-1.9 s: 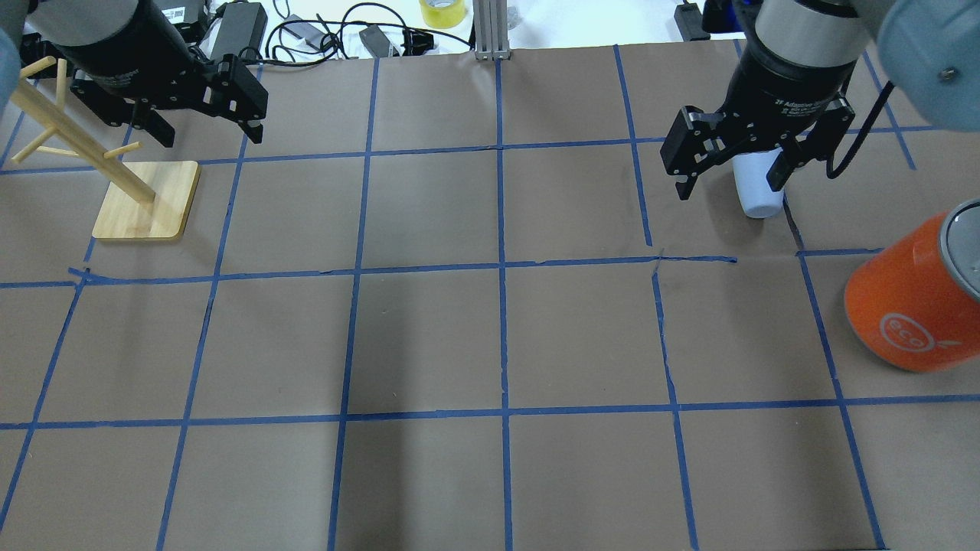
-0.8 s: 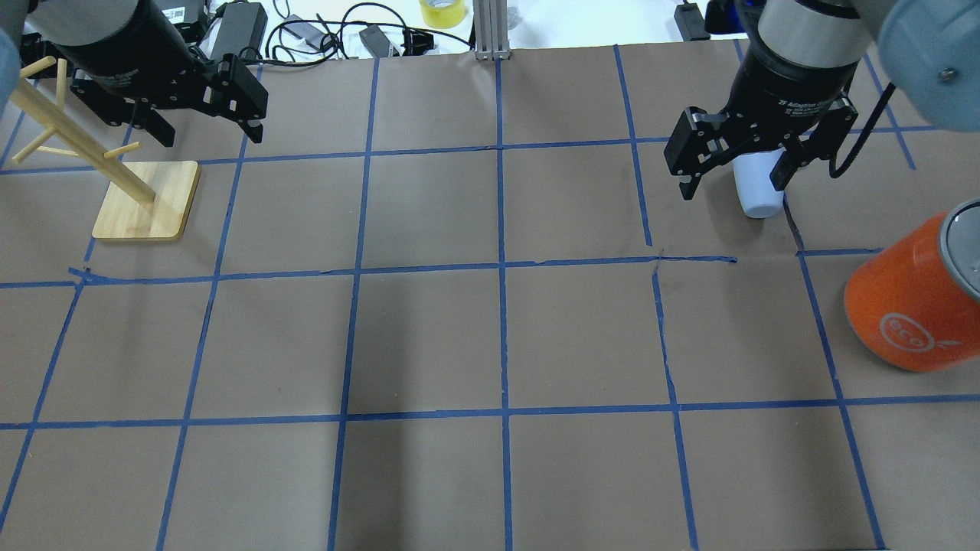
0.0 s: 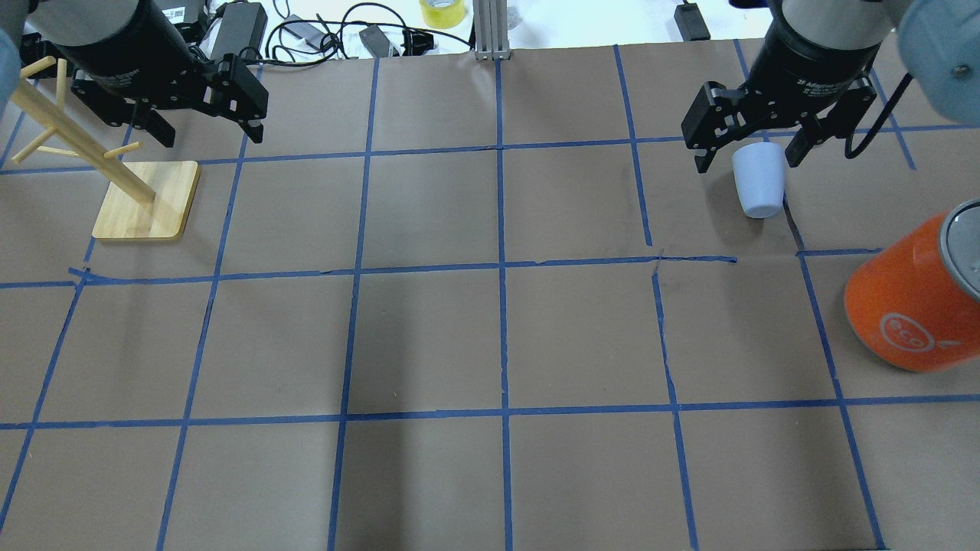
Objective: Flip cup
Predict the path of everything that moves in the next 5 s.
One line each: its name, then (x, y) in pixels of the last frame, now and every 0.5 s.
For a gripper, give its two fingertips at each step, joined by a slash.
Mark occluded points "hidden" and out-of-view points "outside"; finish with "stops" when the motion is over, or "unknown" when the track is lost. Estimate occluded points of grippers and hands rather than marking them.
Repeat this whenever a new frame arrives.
pale blue cup: (759, 181) (759, 181) (759, 181) (759, 181) (759, 181) (759, 181) (759, 181) (744, 157) (630, 143) (539, 170) (479, 195)
robot's right gripper: (703, 165)/(786, 160) (742, 144)/(820, 147) (740, 149)/(807, 153) (735, 169)/(795, 173) (738, 179)/(795, 181) (735, 185)/(790, 187) (734, 184)/(783, 187) (722, 163)/(766, 161) (616, 153)/(657, 140) (525, 193)/(555, 164) (480, 219)/(490, 178)

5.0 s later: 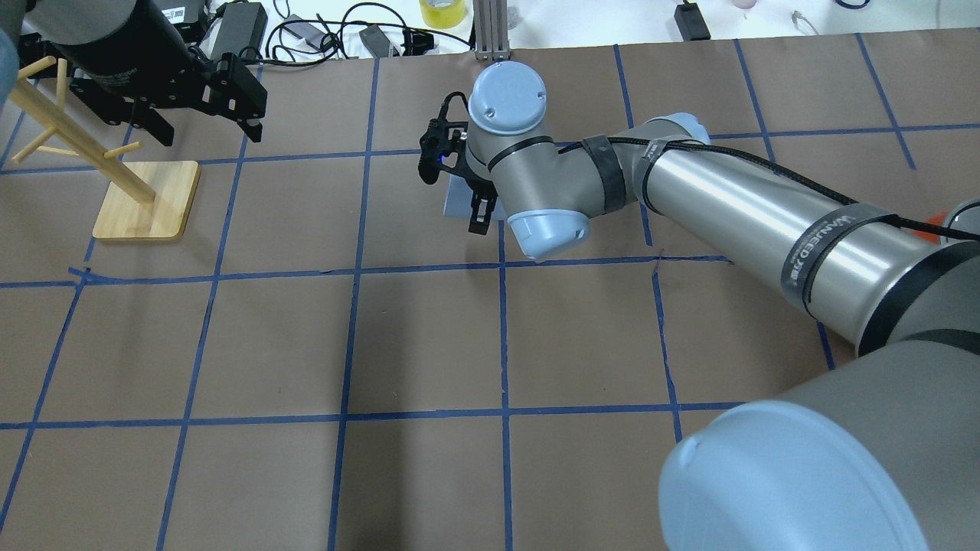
pale blue cup: (478, 196) (449, 218) (441, 233) (437, 236) stops
robot's left gripper: (172, 138)/(254, 133) (172, 138)/(254, 133) (173, 138)/(254, 133) (172, 138)/(254, 133) (173, 138)/(254, 133) (171, 140)/(251, 133) (222, 186)/(286, 167) (308, 210)/(354, 187) (364, 219)/(398, 195) (388, 225)/(416, 198) (406, 232)/(430, 203)
robot's right gripper: (480, 219)/(489, 179) (454, 239)/(455, 198) (447, 251)/(447, 210) (447, 256)/(447, 207) (442, 239)/(451, 186) (481, 197)/(524, 158) (675, 164)/(742, 151) (732, 166)/(818, 167) (703, 177)/(791, 182) (673, 192)/(757, 196) (666, 177)/(746, 181)

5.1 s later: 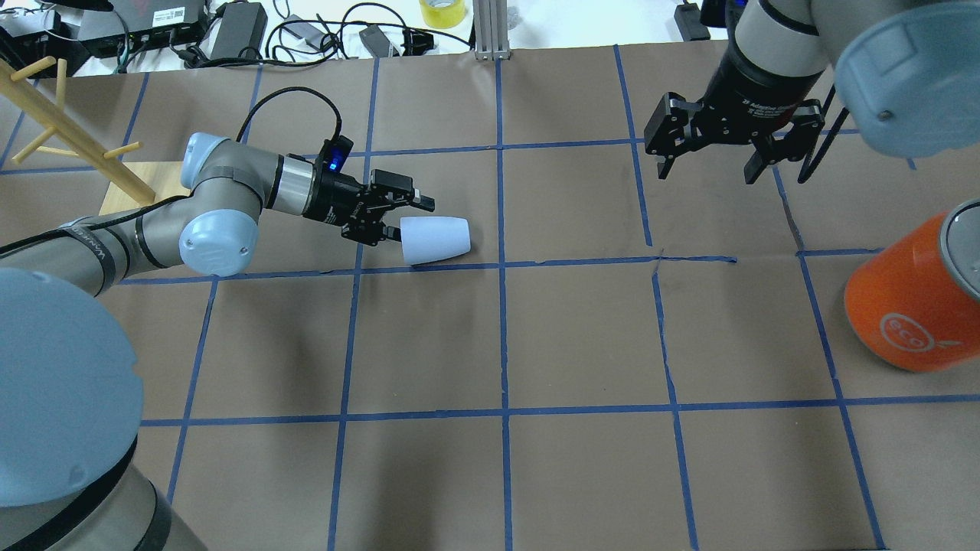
pale blue cup: (435, 240) (439, 235) (453, 221) (439, 206) (354, 192) (293, 187) (272, 179) stops
robot's left gripper: (411, 233)/(434, 203) (425, 224)/(440, 201) (437, 200)/(438, 198) (425, 183)/(426, 181) (352, 169)/(353, 168) (299, 168)/(301, 168) (280, 161)/(282, 161) (283, 169)/(286, 169) (267, 162)/(296, 162) (245, 152)/(306, 159) (203, 159)/(279, 166)

